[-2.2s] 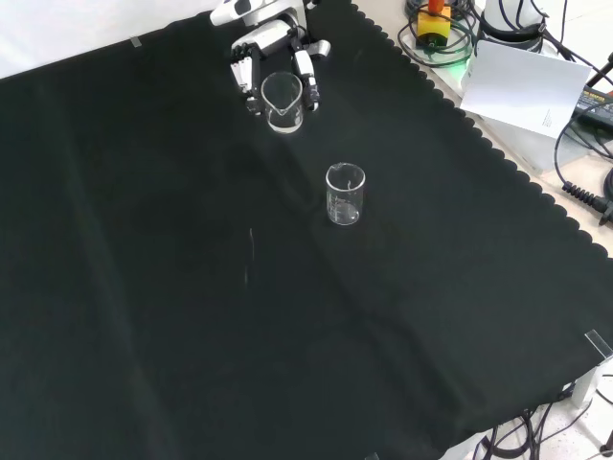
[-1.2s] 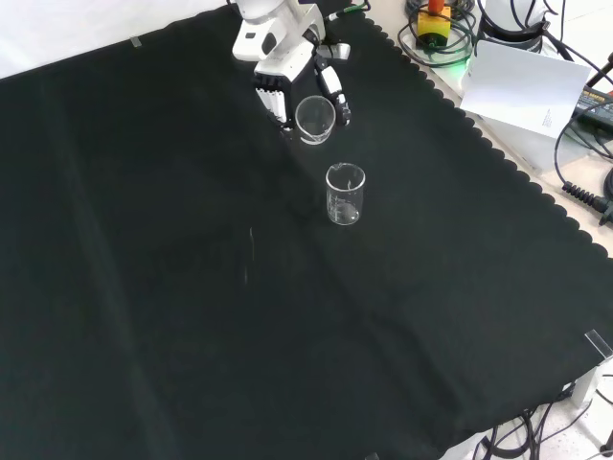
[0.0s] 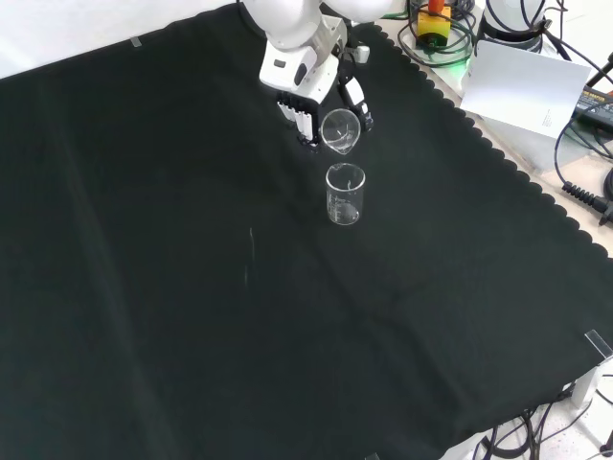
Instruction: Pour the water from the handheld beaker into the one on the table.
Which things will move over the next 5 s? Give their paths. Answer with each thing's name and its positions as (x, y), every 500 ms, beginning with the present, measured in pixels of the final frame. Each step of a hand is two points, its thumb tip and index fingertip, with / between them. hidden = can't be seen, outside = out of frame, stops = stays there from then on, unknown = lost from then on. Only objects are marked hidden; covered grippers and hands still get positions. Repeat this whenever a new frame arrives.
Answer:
clear glass beaker: (340, 130) (338, 132) (339, 136) (339, 140) (340, 141) (342, 140) (345, 140) (347, 140) stops
five-fingered robot hand: (368, 127)/(314, 148) (365, 129)/(312, 148) (366, 131)/(313, 152) (367, 134)/(315, 157) (368, 136)/(316, 160) (370, 134)/(319, 159) (373, 134)/(321, 160) (375, 134)/(324, 161) (377, 135)/(325, 160) stops

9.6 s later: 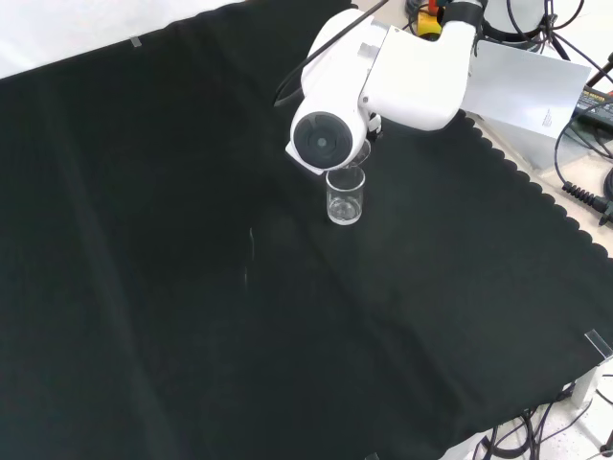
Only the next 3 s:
clear glass beaker: (349, 140) (351, 138) (353, 134) (352, 131) (347, 128) (342, 126) (337, 124)
five-fingered robot hand: (377, 137)/(326, 162) (380, 134)/(328, 159) (381, 129)/(324, 156) (380, 126)/(320, 152) (375, 123)/(315, 148) (369, 120)/(311, 143) (363, 117)/(306, 139)

